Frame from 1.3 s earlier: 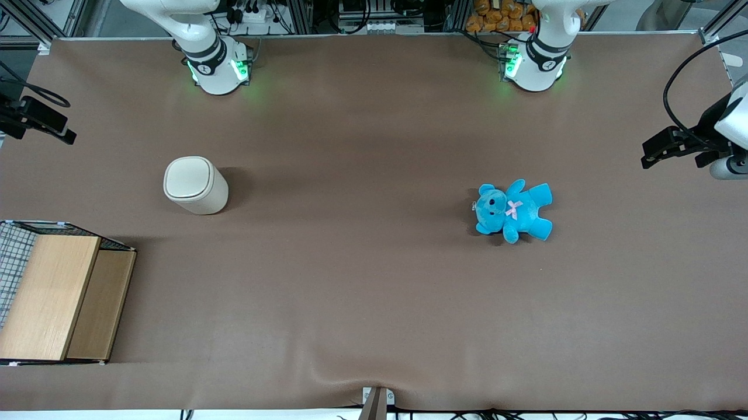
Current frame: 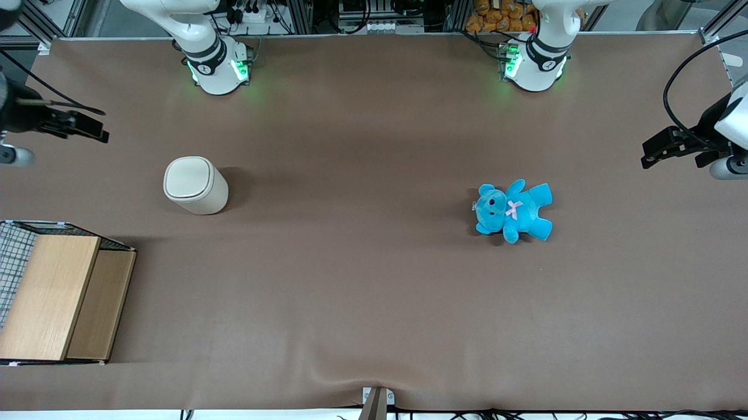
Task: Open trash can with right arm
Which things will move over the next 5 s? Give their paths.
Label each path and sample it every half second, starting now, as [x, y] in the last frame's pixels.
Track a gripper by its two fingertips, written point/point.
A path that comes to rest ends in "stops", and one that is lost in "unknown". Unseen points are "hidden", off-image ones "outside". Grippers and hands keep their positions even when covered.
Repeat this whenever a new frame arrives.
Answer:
left gripper: [109, 135]/[107, 141] [128, 146]/[127, 152] [147, 157]/[146, 162] [162, 166]/[161, 172] [168, 170]/[167, 176] [174, 175]/[173, 180] [172, 173]/[171, 178] [176, 165]/[175, 170] [190, 159]/[189, 164] [167, 153]/[165, 160] [116, 147]/[113, 154]

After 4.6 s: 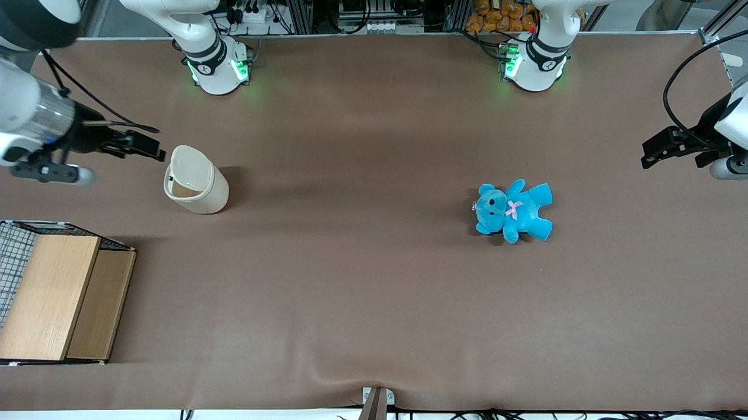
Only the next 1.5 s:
left gripper: [165, 153]/[162, 160] [111, 147]/[108, 154] [72, 145]/[68, 152] [61, 145]/[57, 152]

